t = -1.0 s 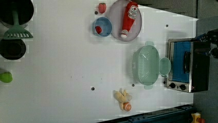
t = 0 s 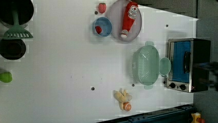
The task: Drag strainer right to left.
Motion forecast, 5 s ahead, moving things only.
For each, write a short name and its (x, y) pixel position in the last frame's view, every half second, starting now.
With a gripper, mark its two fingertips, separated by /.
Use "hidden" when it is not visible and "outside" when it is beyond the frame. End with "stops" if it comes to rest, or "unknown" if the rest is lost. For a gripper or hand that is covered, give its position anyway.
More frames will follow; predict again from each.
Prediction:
green oval strainer: (146, 65) (146, 65) (146, 65) (145, 65) (142, 65) (134, 65) (127, 65) (121, 65) (115, 65) (103, 64) (90, 66)
black robot gripper: (193, 65)/(196, 80) (171, 62)/(172, 77) (149, 60)/(149, 75) (139, 58)/(139, 73) (136, 57)/(136, 72) (127, 58)/(128, 73) (119, 58)/(121, 74) (112, 57)/(113, 74) (104, 57)/(106, 73) (91, 54)/(92, 72) (77, 59)/(81, 76)

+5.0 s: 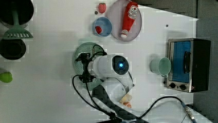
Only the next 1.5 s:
green oval strainer: (89, 66) (84, 67) stops
black robot gripper: (76, 60)/(80, 77) (69, 59)/(72, 77) (71, 59)/(74, 77) (80, 64)/(85, 81)

